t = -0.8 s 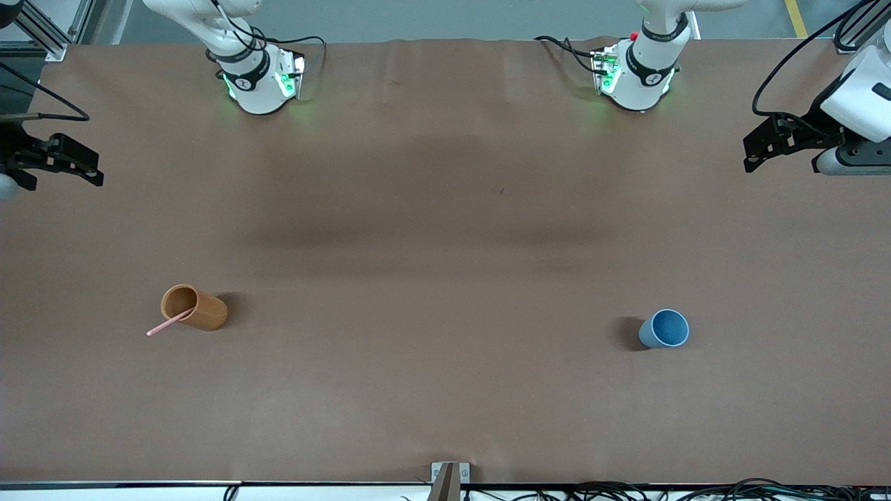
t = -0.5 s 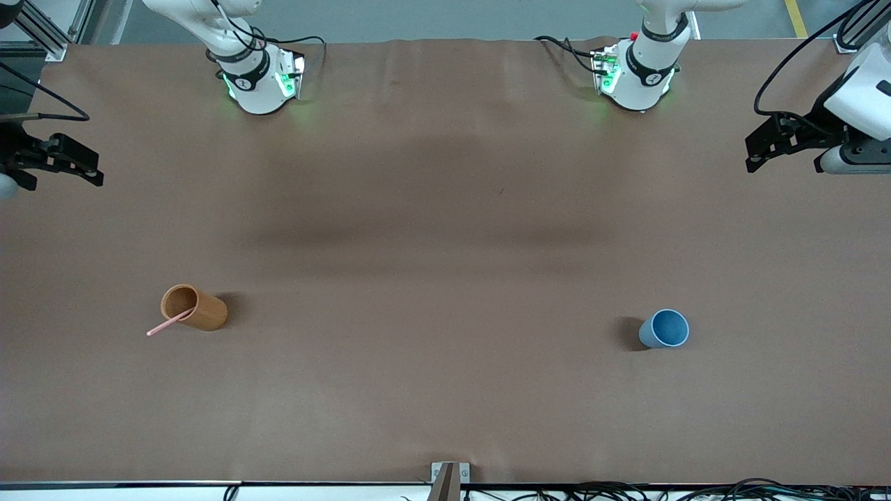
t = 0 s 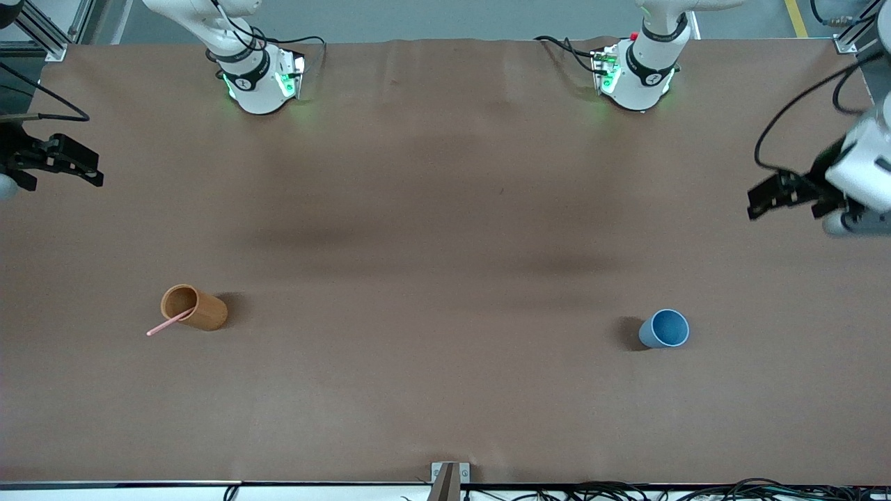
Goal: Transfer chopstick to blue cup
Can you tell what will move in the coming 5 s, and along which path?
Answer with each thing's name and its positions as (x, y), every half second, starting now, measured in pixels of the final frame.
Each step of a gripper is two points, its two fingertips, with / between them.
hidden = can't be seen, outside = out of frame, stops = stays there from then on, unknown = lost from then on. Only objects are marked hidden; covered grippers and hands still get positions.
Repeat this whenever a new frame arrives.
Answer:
pink chopstick: (178, 317) (178, 317) (178, 317) (178, 317) (178, 317) (178, 317) (179, 316) (175, 313) (151, 297) (131, 274) (150, 242)
blue cup: (664, 330) (664, 330) (664, 330) (664, 330) (651, 328) (619, 318) (528, 281) (453, 252) (443, 254) stops
robot's left gripper: (753, 217)/(811, 216) (716, 295)/(765, 293) (682, 326)/(725, 325) (671, 328)/(701, 327) (677, 328)/(680, 328) (638, 319)/(640, 319) (523, 268)/(525, 268) (461, 246)/(463, 246) (454, 248)/(457, 248) (448, 254)/(465, 251) (519, 281)/(564, 270)
robot's right gripper: (38, 185)/(100, 181) (46, 215)/(106, 211) (79, 274)/(131, 271) (104, 320)/(151, 317) (122, 338)/(165, 339) (134, 330)/(165, 331) (146, 329)/(160, 330) (146, 331)/(151, 332) (108, 309)/(113, 309) (76, 277)/(82, 277) (60, 222)/(66, 222)

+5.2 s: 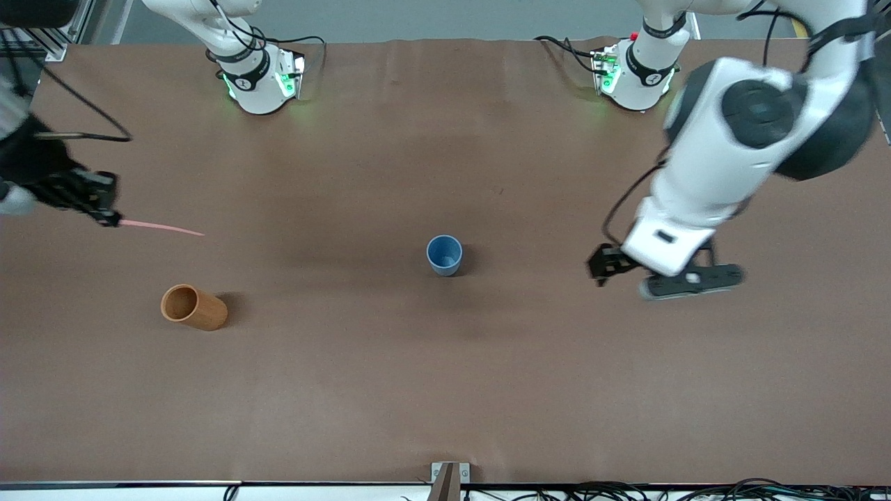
pink chopstick: (159, 227) (266, 225) (373, 223) (424, 228) (429, 238) (434, 247) (433, 255) (433, 264) stops
robot's left gripper: (597, 281)/(648, 273) (702, 237)/(761, 230) (735, 174)/(799, 171) (744, 158)/(805, 158) (742, 165)/(801, 164) (751, 166)/(810, 164) stops
robot's right gripper: (108, 222)/(114, 222) (289, 193)/(295, 193) (390, 190)/(395, 191) (415, 217)/(420, 217) (422, 222)/(427, 223) (423, 234)/(427, 235) (424, 242)/(435, 244) (388, 246)/(431, 254) (268, 244)/(319, 254) (120, 223)/(176, 232) (50, 171)/(111, 179)

